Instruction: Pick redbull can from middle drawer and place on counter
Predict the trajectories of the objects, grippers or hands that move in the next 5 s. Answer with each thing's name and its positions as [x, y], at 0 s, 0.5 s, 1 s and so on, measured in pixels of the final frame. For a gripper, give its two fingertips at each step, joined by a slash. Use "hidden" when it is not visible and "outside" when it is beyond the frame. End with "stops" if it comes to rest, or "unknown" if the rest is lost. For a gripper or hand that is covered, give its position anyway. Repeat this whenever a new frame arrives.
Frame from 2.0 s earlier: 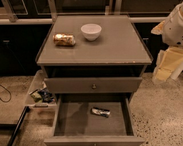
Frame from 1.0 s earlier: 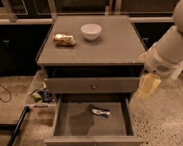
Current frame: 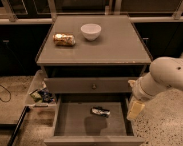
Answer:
robot gripper with yellow fingers: [129, 119]/[128, 82] [127, 120]/[127, 84] [121, 124]/[122, 91] [116, 127]/[118, 97] [114, 127]/[117, 98] [111, 127]/[115, 99] [106, 124]/[112, 99] [102, 124]/[107, 99] [100, 124]/[104, 99] [98, 123]/[102, 101] [97, 120]/[100, 104]

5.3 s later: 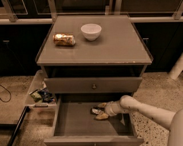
silver redbull can: [101, 112] [101, 111] [102, 111] [103, 111] [106, 109] [114, 102] [116, 99] [115, 96] [115, 85] [117, 72] [122, 59]
robot gripper with yellow fingers: [96, 118]/[98, 106] [96, 115]/[98, 106] [97, 113]/[98, 105] [98, 113]/[99, 106] [102, 112]/[102, 104] [109, 105]/[110, 96] [111, 102]/[112, 93] [110, 99]/[111, 89] [111, 88]/[111, 78] [113, 75]/[113, 65] [118, 62]/[118, 52]

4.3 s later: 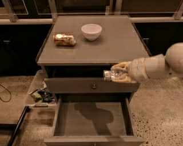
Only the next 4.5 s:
silver redbull can: [116, 76] [121, 63] [122, 59] [122, 55] [122, 49] [120, 45] [117, 46] [116, 46] [115, 48] [114, 50]
robot gripper with yellow fingers: [112, 80]/[111, 69] [117, 67]/[116, 56] [118, 62]/[117, 52] [118, 58]/[118, 48] [117, 51]/[117, 42] [114, 46]/[115, 37] [111, 46]/[112, 38] [110, 47]/[112, 38] [110, 50]/[113, 39] [109, 53]/[113, 39]

